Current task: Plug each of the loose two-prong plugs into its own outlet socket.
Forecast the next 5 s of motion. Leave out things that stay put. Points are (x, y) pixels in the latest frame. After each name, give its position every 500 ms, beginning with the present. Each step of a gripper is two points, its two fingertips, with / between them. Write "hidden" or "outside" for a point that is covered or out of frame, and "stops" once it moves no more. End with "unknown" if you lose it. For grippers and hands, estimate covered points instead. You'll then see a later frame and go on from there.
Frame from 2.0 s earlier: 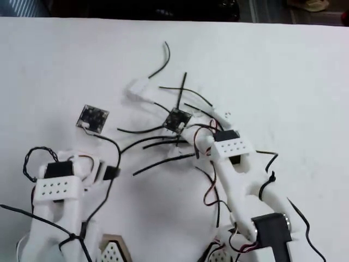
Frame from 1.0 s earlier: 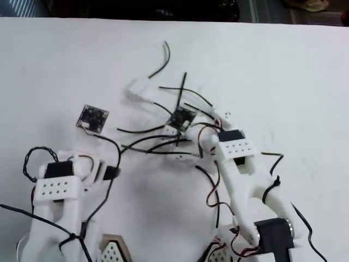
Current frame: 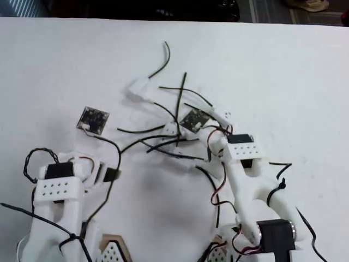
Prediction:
white two-prong plug with black cord: (185, 156) (185, 151) (172, 134) (147, 116) (132, 118) (143, 125) (167, 151) (214, 132) (258, 121) (266, 120) (266, 120)
left gripper: (121, 174)/(100, 148) (121, 174)/(100, 148) (121, 174)/(100, 148) (120, 167)/(97, 144) (122, 140)/(91, 122) (146, 139)/(120, 121) (149, 140)/(120, 124) (150, 152)/(130, 125) (165, 167)/(165, 134) (184, 162)/(185, 129) (196, 153)/(192, 125)
right gripper: (209, 162)/(214, 153) (208, 161)/(213, 153) (191, 153)/(198, 145) (168, 146)/(176, 140) (150, 148)/(159, 143) (149, 150)/(158, 145) (154, 148)/(163, 144) (200, 118)/(210, 118) (247, 103)/(256, 107) (256, 102)/(265, 105) (256, 102)/(265, 105)

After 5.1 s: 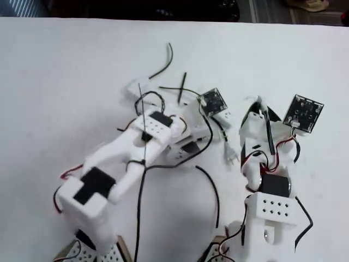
white two-prong plug with black cord: (266, 120) (265, 120) (264, 120) (259, 121) (257, 121) (207, 138) (161, 146) (143, 147) (139, 149) (137, 150) (135, 151)
white outlet socket with black cord: (173, 135) (161, 142) (146, 150) (130, 167) (118, 178) stops
white two-prong plug with black cord: (191, 140) (177, 147) (162, 155) (146, 173) (137, 185) stops
left gripper: (198, 151)/(193, 124) (187, 151)/(180, 131) (171, 155)/(164, 137) (157, 174)/(148, 151) (144, 179)/(130, 154) (115, 175)/(98, 152) (101, 174)/(82, 152) stops
right gripper: (256, 102)/(265, 105) (254, 101)/(264, 105) (253, 101)/(262, 104) (248, 103)/(257, 106) (245, 104)/(254, 106) (193, 126)/(203, 125) (156, 148)/(164, 143) (145, 158)/(152, 151) (143, 161)/(150, 154) (142, 163)/(149, 156) (139, 165)/(146, 158)

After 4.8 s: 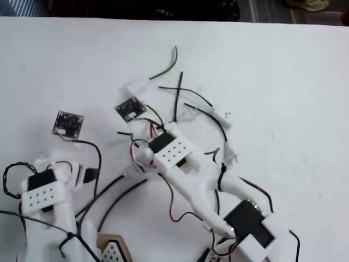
white two-prong plug with black cord: (135, 151) (134, 151) (138, 153) (140, 152) (143, 151) (149, 145) (156, 140) (155, 134) (125, 85) (133, 67) (149, 78)
white outlet socket with black cord: (119, 179) (120, 180) (123, 180) (121, 179) (120, 179) (120, 177) (121, 172) (117, 166) (98, 116) (105, 100) (108, 97)
left gripper: (100, 174)/(80, 152) (100, 174)/(80, 152) (100, 174)/(80, 152) (123, 179)/(109, 155) (142, 182)/(132, 156) (143, 174)/(134, 154) (143, 168)/(136, 151) (139, 164)/(131, 146) (115, 113)/(106, 96) (123, 90)/(114, 77) (133, 93)/(117, 70)
right gripper: (140, 165)/(147, 158) (139, 165)/(146, 158) (146, 166)/(157, 148) (167, 152)/(183, 139) (185, 142)/(204, 131) (185, 142)/(205, 133) (185, 142)/(205, 133) (194, 139)/(215, 130) stops

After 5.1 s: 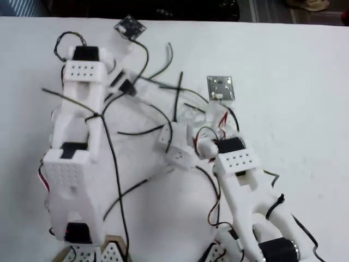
white two-prong plug with black cord: (153, 82) (158, 88) stops
white two-prong plug with black cord: (136, 186) (136, 186) (136, 186) (136, 186) (136, 186) (136, 186) (136, 186) (135, 185) (132, 174) (132, 166) (134, 167)
left gripper: (135, 94)/(117, 69) (133, 103)/(116, 69) (128, 117)/(113, 79) (102, 143)/(81, 113) (102, 162)/(80, 137) (103, 169)/(79, 146) stops
right gripper: (194, 139)/(215, 130) (194, 139)/(215, 130) (193, 139)/(214, 130) (181, 147)/(200, 133) (159, 157)/(172, 137) (152, 169)/(156, 147) (150, 179)/(155, 161) (149, 181)/(156, 170) (149, 173)/(155, 164) (150, 170)/(156, 161) (152, 174)/(158, 165)

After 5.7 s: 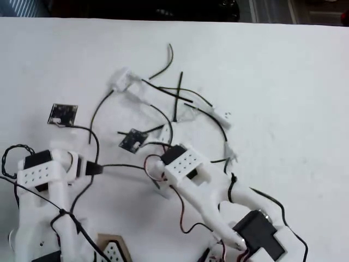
white two-prong plug with black cord: (136, 167) (140, 138) (141, 122) (137, 126) (145, 141) (170, 153) (225, 108) (260, 104) stops
white outlet socket with black cord: (196, 172) (196, 172) (196, 172) hidden (196, 172) (196, 172) (196, 172) (196, 172) (196, 172) (202, 168) (180, 174)
left gripper: (103, 170)/(79, 147) (98, 158)/(72, 139) (108, 148)/(79, 132) (140, 140)/(109, 123) (157, 152)/(135, 140) (159, 160)/(143, 153) (153, 164)/(144, 136) (165, 174)/(174, 142) (177, 180)/(182, 148) (176, 172)/(179, 151) (155, 186)/(155, 165)
right gripper: (154, 179)/(160, 169) (160, 161)/(167, 153) (161, 152)/(169, 145) (152, 157)/(161, 152) (151, 164)/(161, 159) (162, 155)/(172, 151) (219, 109)/(229, 112) (251, 99)/(261, 105) stops

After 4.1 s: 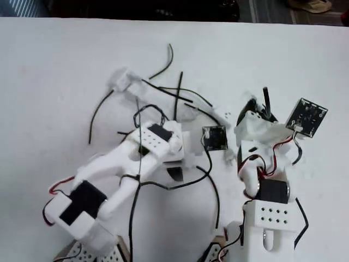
white two-prong plug with black cord: (260, 104) (260, 104) (260, 105) (256, 105) (256, 105) (256, 105) (256, 105) (256, 105) (256, 105) (256, 105) (232, 115)
white outlet socket with black cord: (196, 172) (203, 166) (174, 176) (168, 169) (168, 169) (165, 166) (161, 162) (156, 157) (154, 153) (158, 155) (161, 156)
left gripper: (180, 181)/(184, 150) (174, 170)/(178, 152) (150, 189)/(149, 168) (151, 189)/(146, 164) (149, 205)/(148, 177) (147, 200)/(145, 166) (144, 191)/(143, 158) (141, 181)/(142, 151) (140, 173)/(141, 145) (150, 175)/(147, 142) (143, 174)/(135, 143)
right gripper: (251, 99)/(261, 105) (252, 99)/(261, 105) (252, 100)/(261, 106) (248, 100)/(257, 106) (248, 100)/(257, 106) (248, 101)/(257, 106) (248, 101)/(257, 106) (248, 101)/(257, 106) (248, 101)/(257, 106) (248, 101)/(257, 106) (225, 113)/(234, 116)

